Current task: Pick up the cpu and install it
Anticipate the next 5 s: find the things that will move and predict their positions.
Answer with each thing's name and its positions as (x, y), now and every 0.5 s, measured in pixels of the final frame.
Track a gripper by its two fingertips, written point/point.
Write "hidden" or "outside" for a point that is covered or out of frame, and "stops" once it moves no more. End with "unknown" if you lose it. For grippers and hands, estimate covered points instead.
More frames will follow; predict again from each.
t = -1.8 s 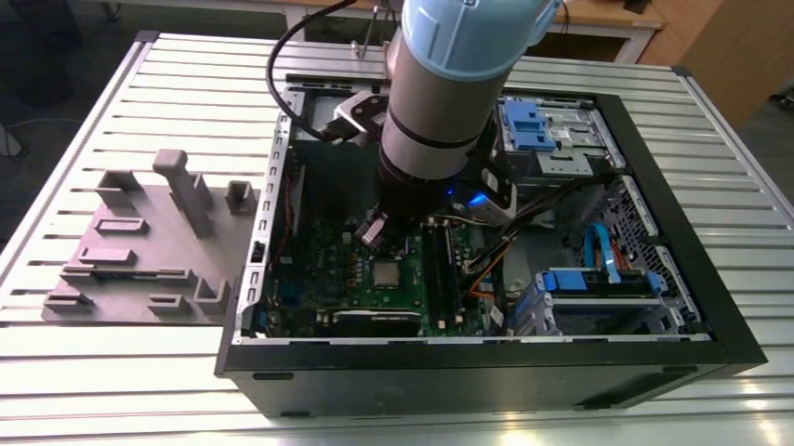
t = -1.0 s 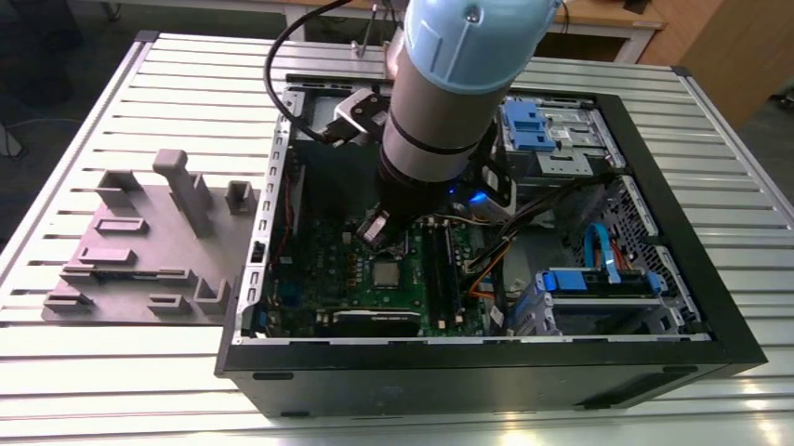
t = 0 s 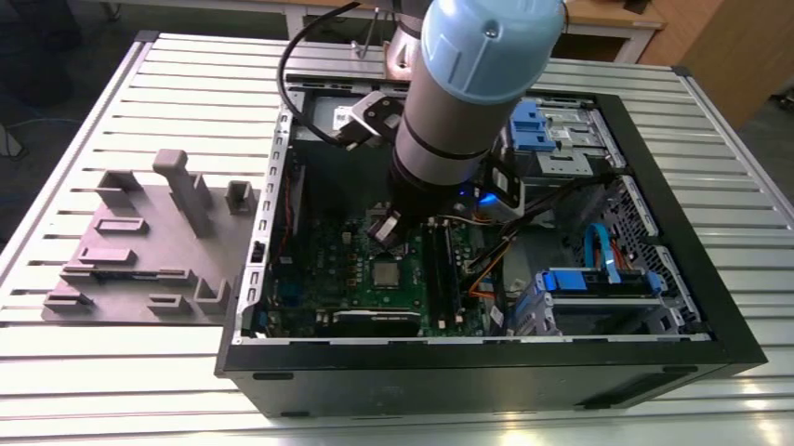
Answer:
gripper: (406, 239)/(406, 239) (412, 238)/(412, 238) (416, 237)/(416, 237) (418, 236)/(417, 236) (418, 233)/(418, 234) (419, 229)/(419, 229) (423, 225)/(423, 226) (424, 222)/(423, 223) stops

